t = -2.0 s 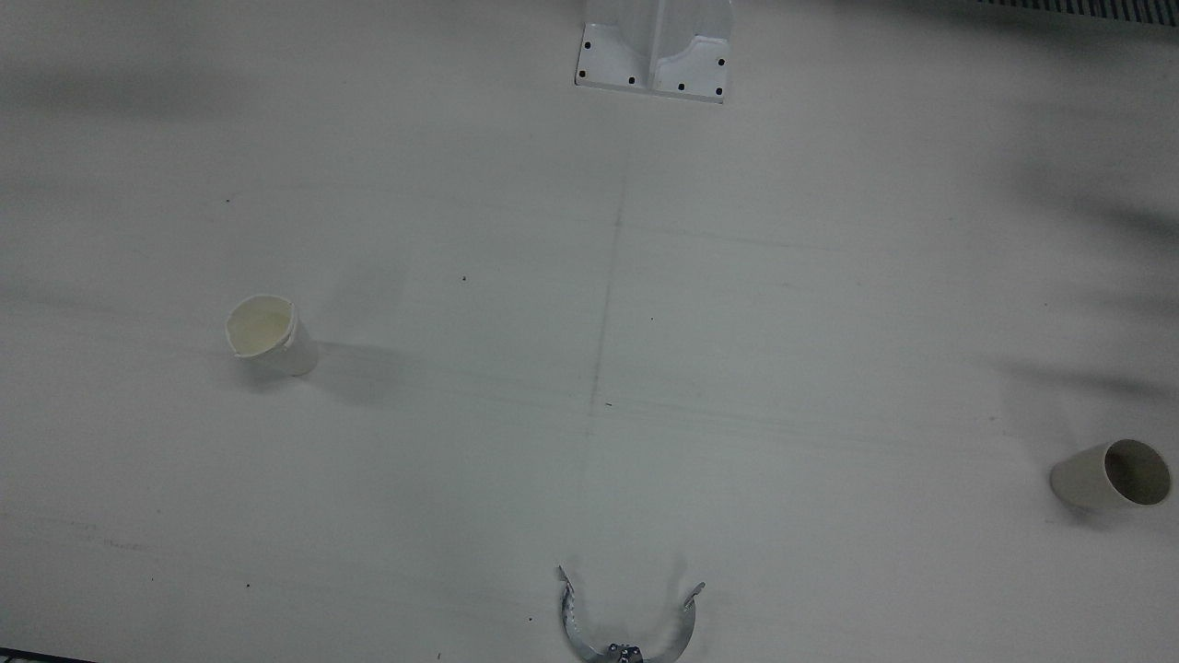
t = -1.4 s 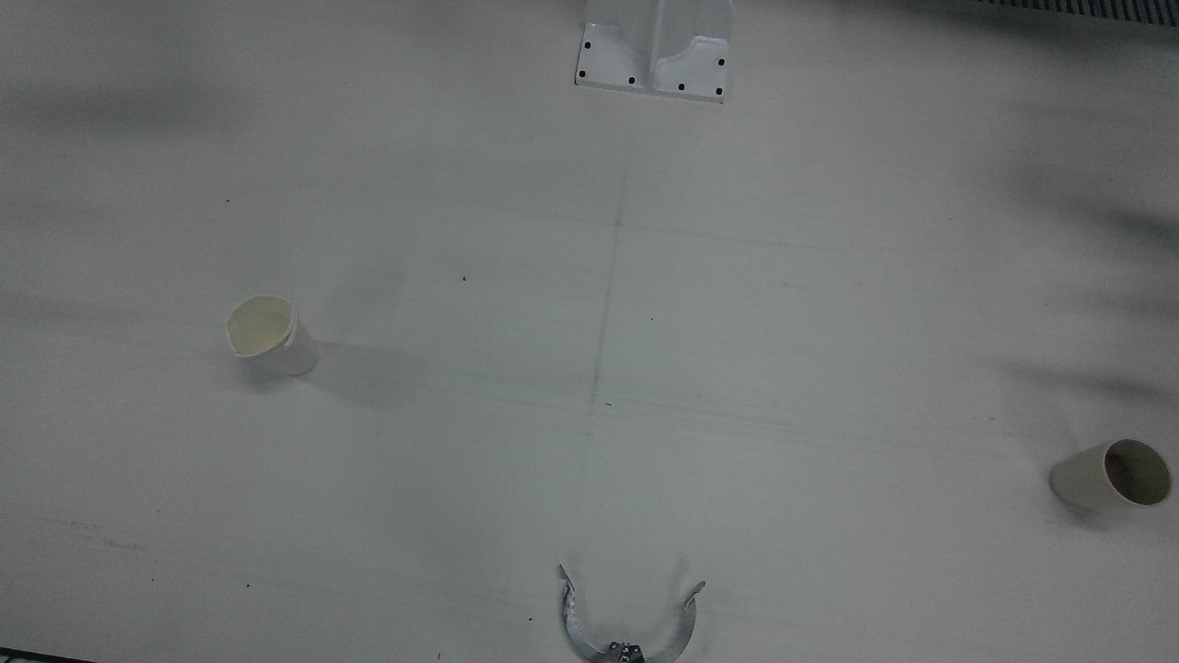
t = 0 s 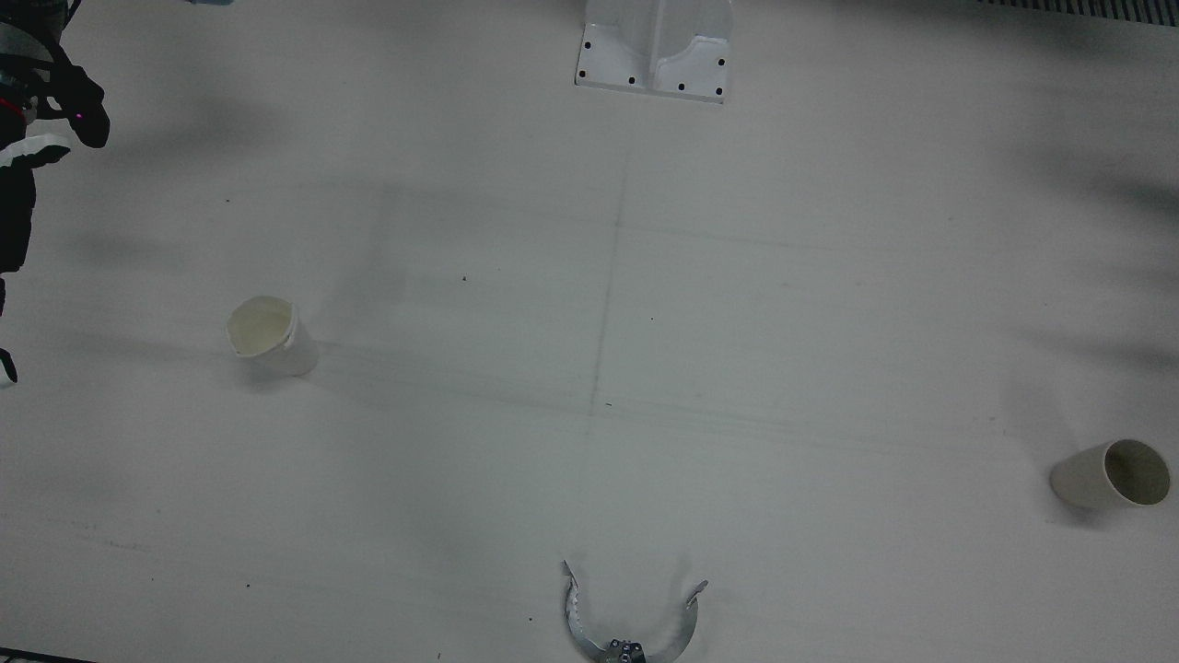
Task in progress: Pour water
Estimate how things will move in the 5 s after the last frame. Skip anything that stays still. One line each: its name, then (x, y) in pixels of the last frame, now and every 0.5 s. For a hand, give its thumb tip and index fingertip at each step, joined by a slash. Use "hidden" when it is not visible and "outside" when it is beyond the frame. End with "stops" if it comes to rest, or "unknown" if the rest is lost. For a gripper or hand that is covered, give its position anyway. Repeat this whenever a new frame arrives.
left robot hand: (68, 147)/(13, 383) (159, 190)/(86, 393) (251, 233)/(160, 404) (298, 259)/(199, 411) (305, 269)/(208, 414) (312, 279)/(216, 417) (317, 287)/(220, 419) (319, 288)/(220, 419) (319, 286)/(219, 418) (316, 300)/(242, 415) (311, 312)/(262, 410)

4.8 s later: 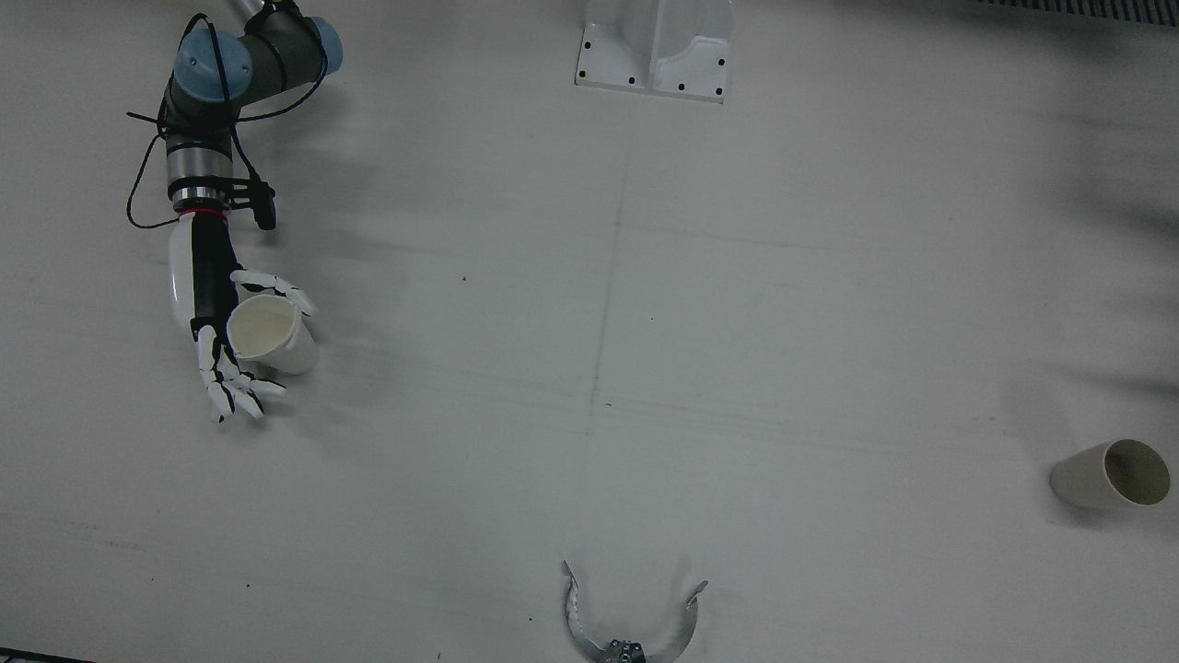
white plastic measuring cup: (271, 333) (259, 325) (213, 311) (170, 299) (135, 289) (101, 279) (94, 276) (98, 276) (98, 276) (90, 276) (73, 274)
left robot hand: (313, 311)/(260, 413) (307, 313)/(266, 403) (268, 300)/(220, 404) (233, 289)/(175, 405) (207, 280)/(138, 404) (180, 272)/(102, 404) (175, 270)/(95, 401) (179, 271)/(100, 400) (179, 271)/(101, 400) (173, 270)/(94, 400) (159, 270)/(78, 402)
right robot hand: outside outside outside outside outside outside (1162, 400)/(1177, 525) (1151, 401)/(1177, 530) (1133, 404)/(1177, 539) (1117, 406)/(1168, 545) (1102, 409)/(1146, 550)

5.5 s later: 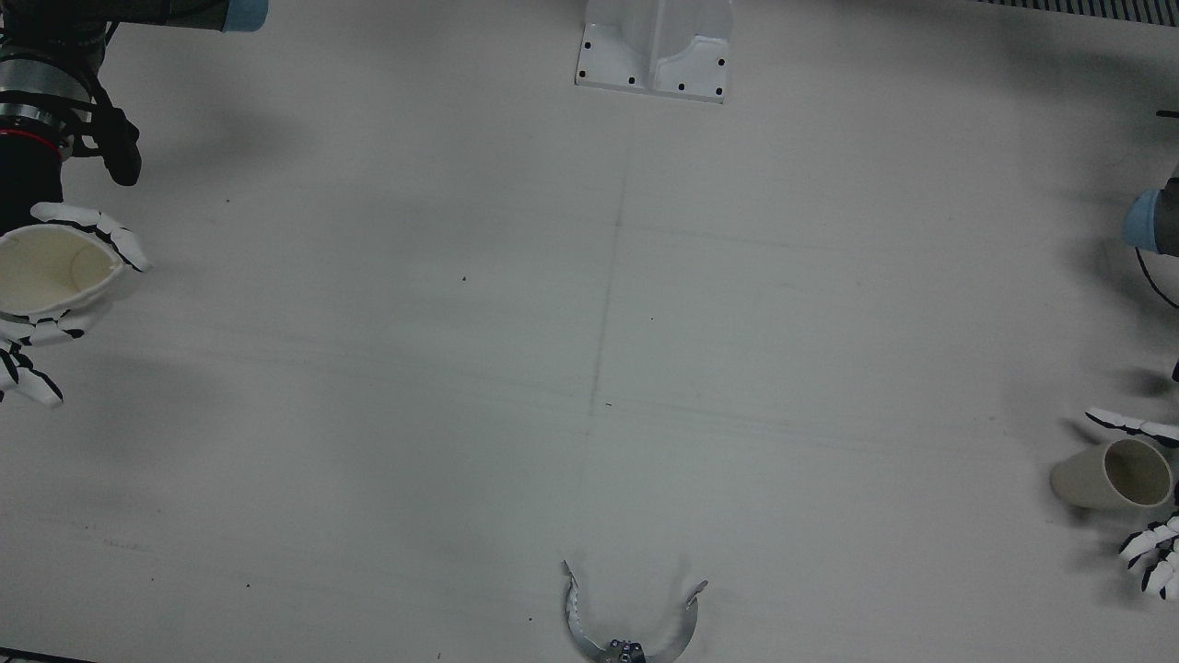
white plastic measuring cup: (55, 273) (55, 274) (55, 276) (52, 275) (46, 272) (42, 268) (80, 246) (117, 224) (166, 200) (303, 155) (405, 121)
beige cup: (1111, 477) (1110, 475) (1109, 474) (1122, 471) (1147, 465) (1170, 460) (1131, 441) (1092, 422) (1041, 399) (890, 338) (756, 279)
left robot hand: (144, 269)/(61, 403) (144, 270)/(61, 404) (144, 272)/(61, 405) (142, 271)/(57, 406) (138, 267)/(51, 406) (136, 263)/(45, 406) (174, 244)/(76, 393) (211, 226)/(107, 379) (255, 205)/(152, 357) (349, 160)/(318, 270) (421, 126)/(440, 207)
right robot hand: (1087, 413)/(1124, 554) (1074, 418)/(1102, 542) (1062, 423)/(1081, 531) (1067, 431)/(1084, 516) (1088, 441)/(1111, 500) (1107, 450)/(1135, 484) (1068, 428)/(1091, 462) (1028, 406)/(1047, 440) (978, 380)/(991, 413) (844, 318)/(839, 348) (724, 259)/(706, 284)

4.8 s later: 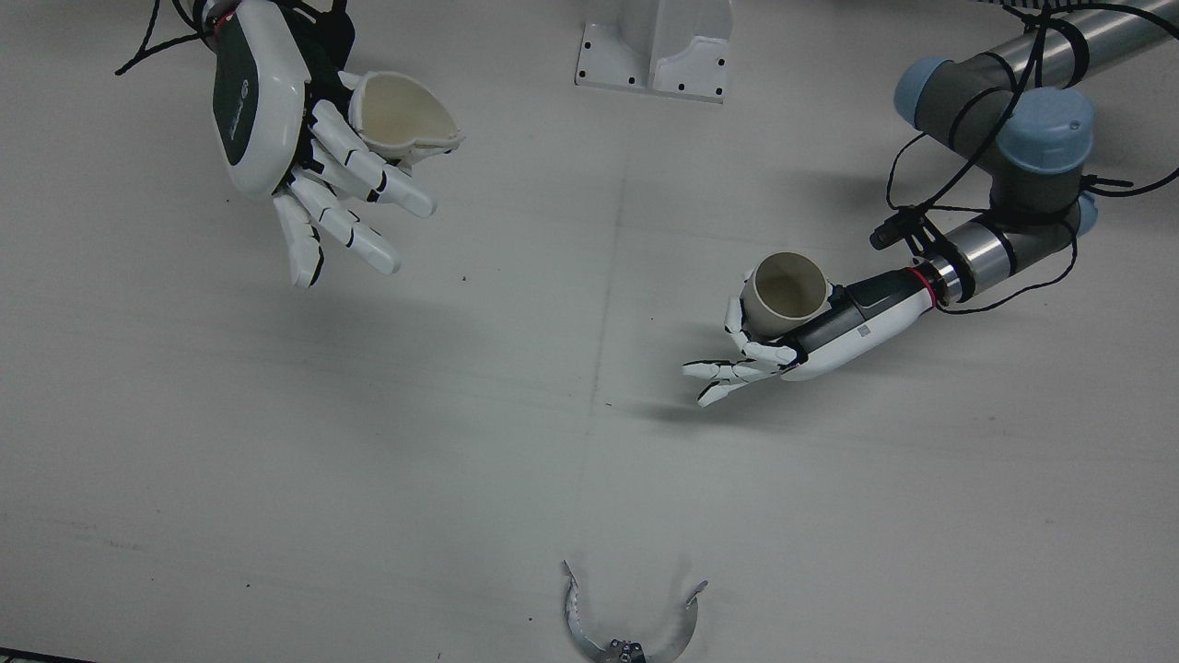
white plastic measuring cup: (398, 123) (420, 117) (438, 132) (456, 146) (466, 159) (429, 161) (393, 162) (300, 162) (110, 158) (93, 163) (77, 168)
beige cup: (785, 296) (694, 244) (655, 229) (615, 215) (588, 209) (624, 247) (660, 284) (780, 347) (1056, 446) (1103, 453) (1149, 460)
left robot hand: (415, 129)/(433, 210) (435, 121)/(457, 202) (452, 134)/(482, 215) (469, 146)/(506, 227) (477, 157)/(519, 240) (441, 157)/(470, 252) (405, 157)/(422, 265) (328, 157)/(319, 275) (182, 159)/(126, 277) (165, 160)/(110, 279) (148, 161)/(94, 281)
right robot hand: (750, 274)/(733, 302) (670, 227)/(648, 247) (631, 216)/(611, 231) (593, 205)/(573, 216) (566, 201)/(547, 209) (602, 237)/(581, 250) (638, 273)/(615, 290) (747, 332)/(732, 357) (1000, 424)/(1011, 464) (1064, 424)/(1075, 475) (1128, 425)/(1139, 487)

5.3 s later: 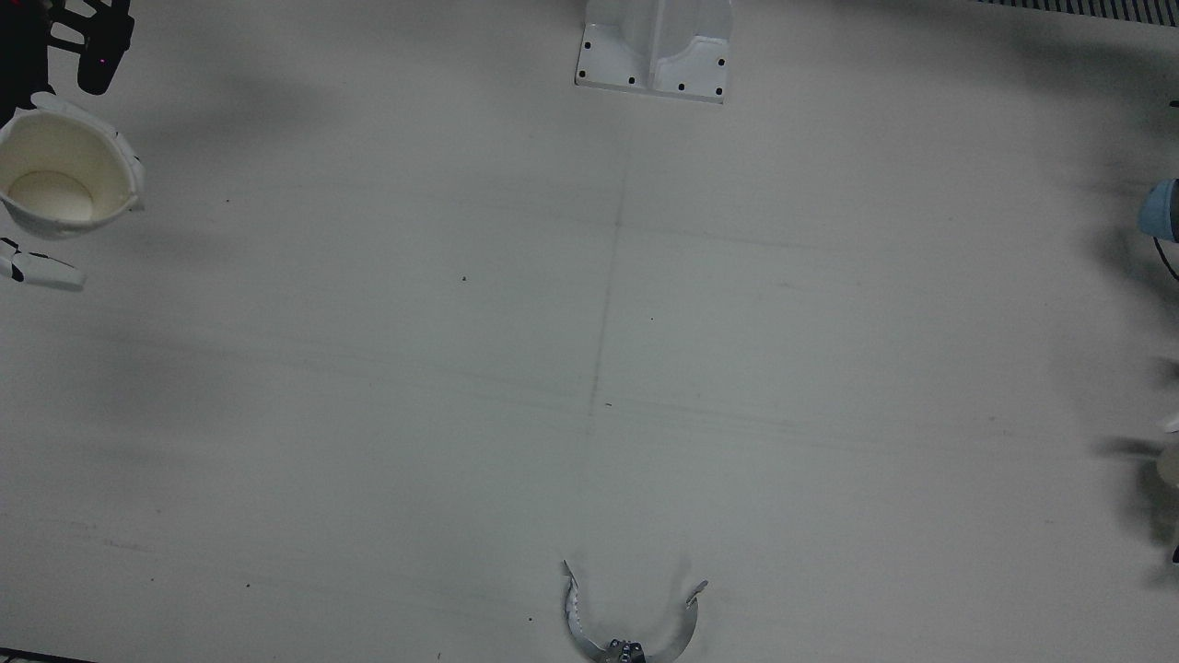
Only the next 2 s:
white plastic measuring cup: (66, 171) (69, 177) (62, 210) (49, 258) (41, 287)
left robot hand: (138, 162)/(85, 282) (142, 168)/(90, 285) (130, 197)/(71, 310) (109, 241)/(38, 349) (96, 267)/(18, 372)
right robot hand: (1166, 425)/(1177, 494) (1169, 395)/(1177, 517) outside outside outside

